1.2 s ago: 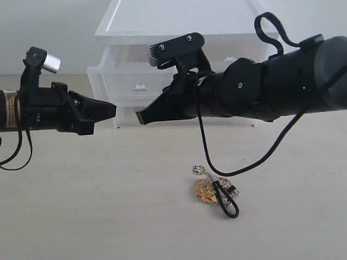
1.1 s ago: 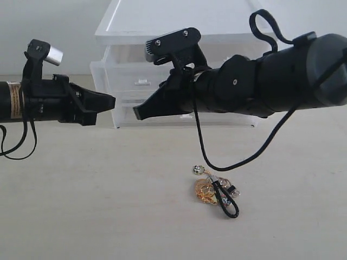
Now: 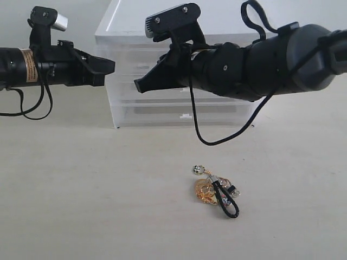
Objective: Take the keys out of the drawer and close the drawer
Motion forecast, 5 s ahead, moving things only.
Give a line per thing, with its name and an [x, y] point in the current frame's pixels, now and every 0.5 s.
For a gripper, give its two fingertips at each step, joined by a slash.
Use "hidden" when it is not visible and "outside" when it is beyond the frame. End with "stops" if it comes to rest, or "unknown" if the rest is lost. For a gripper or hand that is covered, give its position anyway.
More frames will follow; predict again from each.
robot's left gripper: [114, 64]/[115, 65] [116, 59]/[117, 59] [119, 65]/[121, 65] [111, 70]/[113, 71] [68, 117]/[69, 119] [48, 154]/[48, 156] [20, 115]/[22, 116] outside outside outside outside
robot's right gripper: [158, 66]/[158, 66] [165, 59]/[166, 59] [163, 61]/[163, 61] [184, 62]/[184, 62] [263, 73]/[263, 73] [260, 84]/[260, 84] stops

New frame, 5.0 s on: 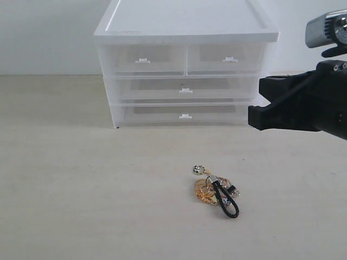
robot's right gripper: [261, 83]/[261, 83] [261, 83]/[261, 83] [275, 80]/[275, 80] outside outside outside outside outside stops

